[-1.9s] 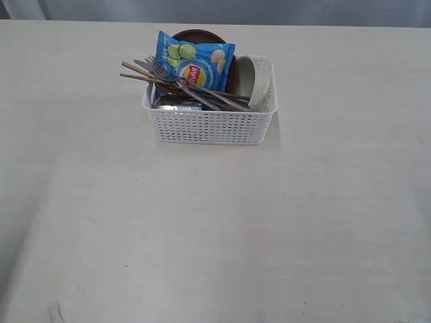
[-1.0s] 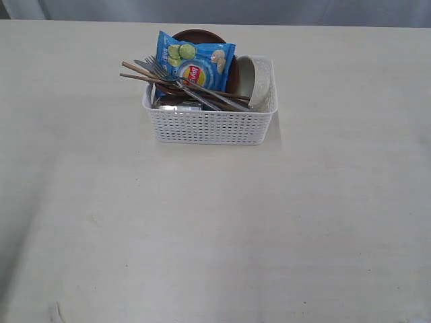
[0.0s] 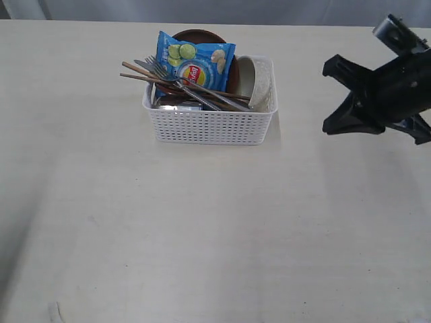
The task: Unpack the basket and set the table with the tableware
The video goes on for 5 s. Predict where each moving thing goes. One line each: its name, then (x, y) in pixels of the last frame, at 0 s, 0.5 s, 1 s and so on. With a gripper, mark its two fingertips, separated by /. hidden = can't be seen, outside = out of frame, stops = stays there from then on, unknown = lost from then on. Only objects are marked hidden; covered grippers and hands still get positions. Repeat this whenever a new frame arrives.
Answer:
metal fork: (197, 85) (197, 85) (197, 85) (197, 85) (198, 85) (197, 70) (138, 110) (116, 161) (129, 173) stops
robot's right gripper: (326, 127)/(327, 127) (302, 26)/(302, 26) (232, 38)/(232, 38) (197, 67)/(214, 55) (182, 89)/(199, 73) (194, 81)/(196, 79) (115, 78)/(119, 77) (123, 160)/(126, 160) (130, 168)/(133, 168) (122, 167)/(139, 167) (103, 152)/(132, 149)

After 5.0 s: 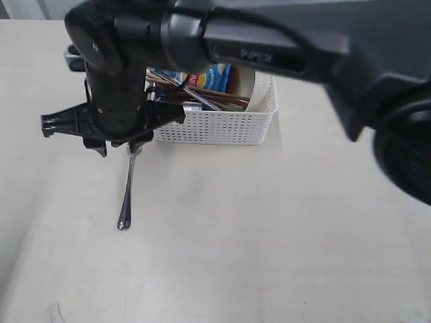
metal table knife: (180, 85) (180, 85) (180, 85) (180, 85) (180, 85) (159, 62) (135, 115) (112, 168) (106, 177) stops
robot's right gripper: (103, 152)/(132, 149) (168, 51)/(191, 38) (194, 100)/(208, 85) (188, 99)/(200, 84) (192, 99)/(196, 94) (156, 64)/(161, 59) (70, 128)/(80, 127) (92, 165)/(101, 166) (101, 175)/(109, 176) stops

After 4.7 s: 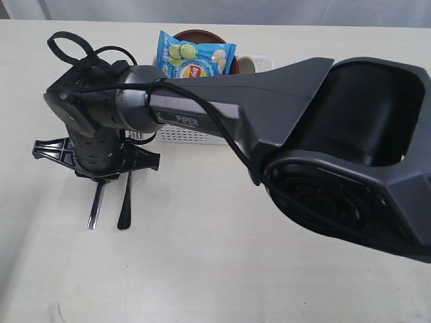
dark wooden spoon: hidden hidden hidden (201, 96) (201, 96) (201, 96) (202, 92) (267, 106) (349, 125) (385, 157) (377, 162)
wooden chopstick: hidden hidden hidden (185, 87) (185, 87) (185, 87) (186, 83) (259, 95) (349, 112) (390, 145) (391, 158)
robot's right gripper: (99, 174)/(108, 175) (98, 174)/(113, 175) (80, 142)/(105, 143) (86, 33)/(115, 25) (157, 63)/(173, 44) (163, 102)/(179, 75) (167, 88)/(174, 78) outside (347, 24)/(363, 25) (368, 115)/(383, 118) (358, 123)/(381, 128)

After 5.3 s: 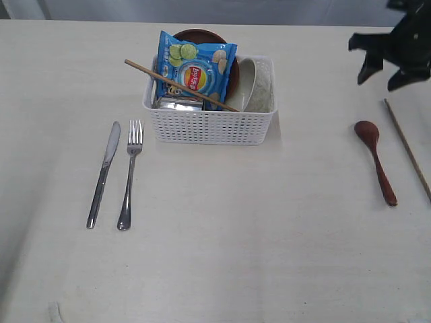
wooden chopstick: (409, 152) (424, 149) (430, 149) stops
wooden chopstick: (182, 87) (182, 87) (182, 87) (182, 78) (223, 42) (387, 58) (410, 146) (400, 159) (394, 168) stops
robot's right gripper: (357, 84)/(387, 91) (222, 13)/(250, 8) (155, 70)/(176, 48) (159, 89)/(172, 75) outside (375, 46)/(379, 46) (399, 116)/(403, 116) (386, 142)/(397, 143) (349, 32)/(371, 36) outside (184, 45)/(213, 28)

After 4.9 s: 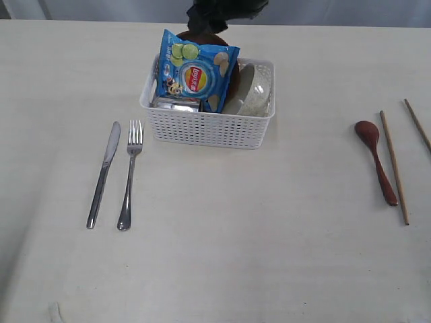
wooden chopstick: (394, 168) (394, 168) (394, 168) (394, 168) (395, 167) (402, 165) (412, 161) stops
blue Lay's chip bag: (195, 73) (195, 70) (197, 48) (268, 10) (355, 57) (401, 98) (392, 98) stops
white plastic basket: (208, 102) (206, 102) (203, 102) (202, 102) (202, 102) (202, 102) (202, 102) (202, 102) (212, 95) (222, 90) (228, 88)
brown round plate: (200, 70) (199, 72) (197, 74) (196, 75) (196, 75) (196, 75) (196, 75) (196, 75) (207, 68) (219, 64) (225, 63)
pale ceramic bowl: (250, 91) (249, 90) (245, 94) (244, 96) (244, 96) (244, 96) (244, 96) (244, 96) (254, 87) (263, 80) (269, 78)
shiny steel cup: (177, 110) (175, 107) (171, 106) (170, 106) (170, 106) (170, 106) (170, 106) (170, 106) (181, 101) (192, 97) (197, 94)
robot's right gripper: (191, 31)/(221, 15) (165, 51)/(191, 34) (184, 37)/(184, 37) outside (386, 43)/(387, 43) (377, 56)/(414, 68) outside (193, 60)/(216, 53) (224, 75)/(228, 74) (264, 60)/(267, 59) (200, 37)/(224, 39)

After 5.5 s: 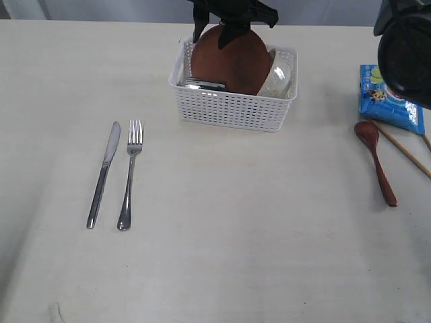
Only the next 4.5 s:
white plastic basket: (234, 85) (234, 85) (233, 85) (226, 81) stops
brown round plate: (231, 63) (231, 63) (229, 62) (219, 58) (216, 68) (215, 73) stops
pale ceramic bowl: (274, 76) (274, 76) (272, 75) (259, 71) (260, 68) (260, 67) (260, 67) (260, 67) (260, 67) hidden
shiny steel cup: (203, 92) (203, 92) (202, 91) (193, 81) (168, 28) (136, 36) (122, 58) (120, 66) (124, 75) (137, 89)
robot's right gripper: (193, 37)/(219, 44) (212, 61)/(239, 63) (203, 86)/(229, 90) (193, 83)/(207, 88) outside (110, 39)/(113, 38) (108, 70)/(111, 68) (113, 72)/(114, 69) (134, 69)/(134, 67) (153, 98)/(153, 96)

